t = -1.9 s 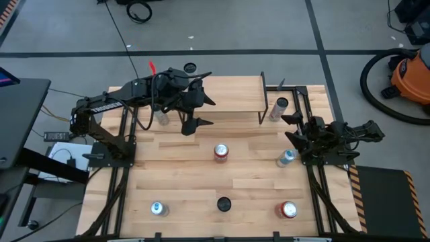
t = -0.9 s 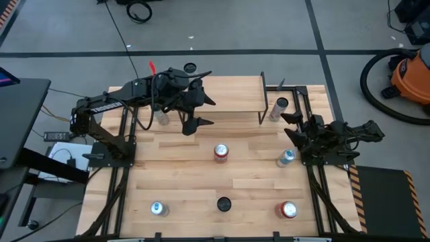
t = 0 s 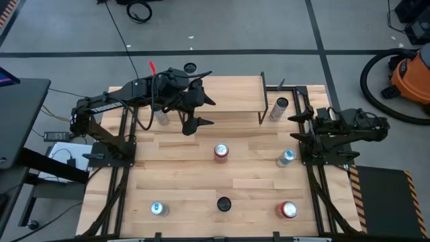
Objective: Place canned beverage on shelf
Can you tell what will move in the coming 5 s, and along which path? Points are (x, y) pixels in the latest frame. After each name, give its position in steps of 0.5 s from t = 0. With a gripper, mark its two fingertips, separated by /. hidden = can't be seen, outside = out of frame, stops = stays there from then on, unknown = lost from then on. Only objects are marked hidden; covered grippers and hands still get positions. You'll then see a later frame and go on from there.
blue slim can: (286, 158) (286, 158) (286, 158) (286, 158) (286, 158) (286, 158) (285, 158) (282, 154) (270, 137) (257, 119) (249, 99)
robot's right gripper: (289, 135)/(287, 119) (284, 145)/(285, 130) (284, 155)/(287, 142) (284, 161)/(288, 149) (283, 164)/(288, 152) (283, 163)/(288, 152) (284, 160)/(288, 152) (281, 158)/(285, 150) (272, 146)/(276, 136) (258, 125)/(263, 116) (245, 104)/(249, 95)

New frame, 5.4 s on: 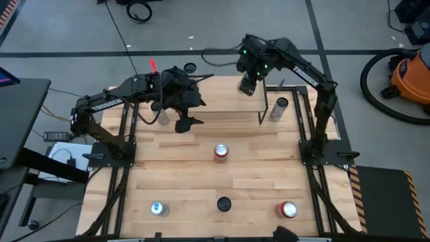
blue slim can: (245, 81) (241, 80) (245, 77) (247, 76) (248, 79) (249, 79) (250, 79) stops

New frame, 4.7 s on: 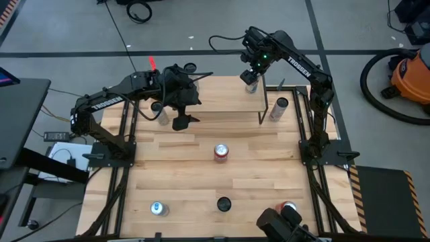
robot's right gripper: (246, 82)/(254, 74) (245, 78)/(254, 71) (241, 66)/(250, 59) (253, 59)/(262, 53) (269, 63)/(279, 57) (270, 79)/(281, 74) (281, 98)/(293, 93) (278, 99)/(289, 93) (276, 101)/(287, 94) (274, 102)/(288, 93) (275, 104)/(290, 96)

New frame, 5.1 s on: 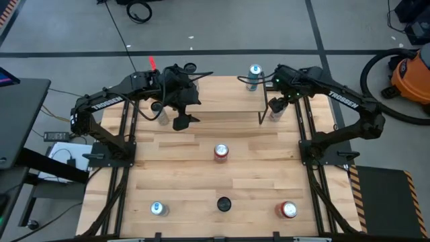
silver can with black lid: (279, 109) (279, 109) (279, 109) (279, 109) (279, 109) (281, 108) (283, 106) (284, 99) (278, 88) (258, 83) (246, 88)
robot's right gripper: (274, 106)/(289, 97) (275, 106)/(289, 98) (275, 108)/(290, 100) (275, 109)/(288, 103) (274, 108)/(285, 102) (276, 109)/(285, 104) (279, 103)/(289, 98) (285, 97)/(295, 91) (282, 86)/(292, 79) (261, 82)/(270, 75) (248, 88)/(256, 80)

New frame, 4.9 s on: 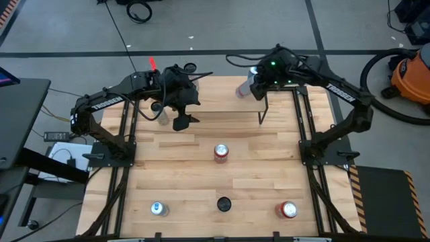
silver can with black lid: (247, 87) (241, 92) (243, 94) (242, 93) (242, 92) (242, 91) (242, 91) (242, 91) (241, 90) stops
robot's right gripper: (250, 86)/(259, 78) (243, 91)/(251, 83) (244, 93)/(252, 84) (242, 92)/(250, 84) (244, 89)/(252, 80) (241, 91)/(249, 82) (239, 92)/(247, 82) (239, 92)/(246, 83) (238, 91)/(246, 82) (236, 89)/(245, 81) (236, 87)/(247, 81)

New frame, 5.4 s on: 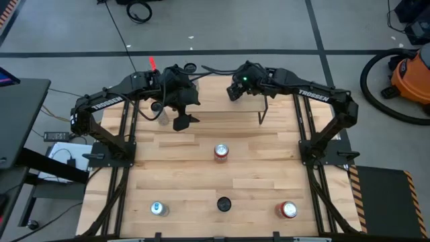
robot's right gripper: (231, 90)/(243, 84) (233, 89)/(244, 85) (233, 89)/(246, 85) (231, 90)/(243, 85) (229, 88)/(241, 82) (230, 84)/(243, 80) (231, 77)/(244, 73) (226, 70)/(238, 62) (243, 88)/(249, 81) (243, 88)/(244, 88) (239, 93)/(239, 93)

